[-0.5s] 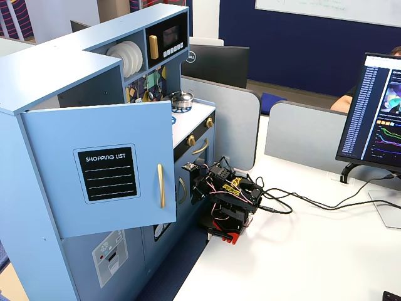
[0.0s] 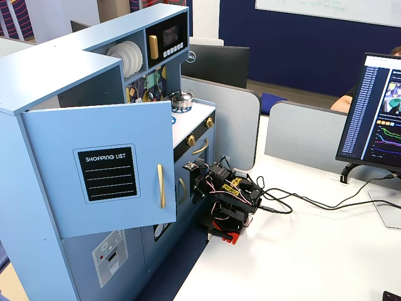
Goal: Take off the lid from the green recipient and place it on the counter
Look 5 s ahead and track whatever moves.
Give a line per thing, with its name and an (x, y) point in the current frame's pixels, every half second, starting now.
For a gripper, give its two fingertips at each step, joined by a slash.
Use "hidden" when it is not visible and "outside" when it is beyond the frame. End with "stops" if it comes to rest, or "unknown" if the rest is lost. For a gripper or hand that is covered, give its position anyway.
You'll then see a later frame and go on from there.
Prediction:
green lid: hidden hidden hidden hidden hidden hidden (138, 109) (152, 115) (165, 121) (174, 125) (174, 125)
black robot gripper: (192, 203)/(195, 201) (177, 169)/(179, 167) (162, 135)/(162, 132) (152, 130)/(154, 123) (145, 125)/(148, 116) (145, 123)/(146, 120) (146, 114)/(147, 111) (159, 120)/(160, 117) (171, 127)/(172, 122) (180, 140)/(182, 136) (184, 165)/(186, 161)

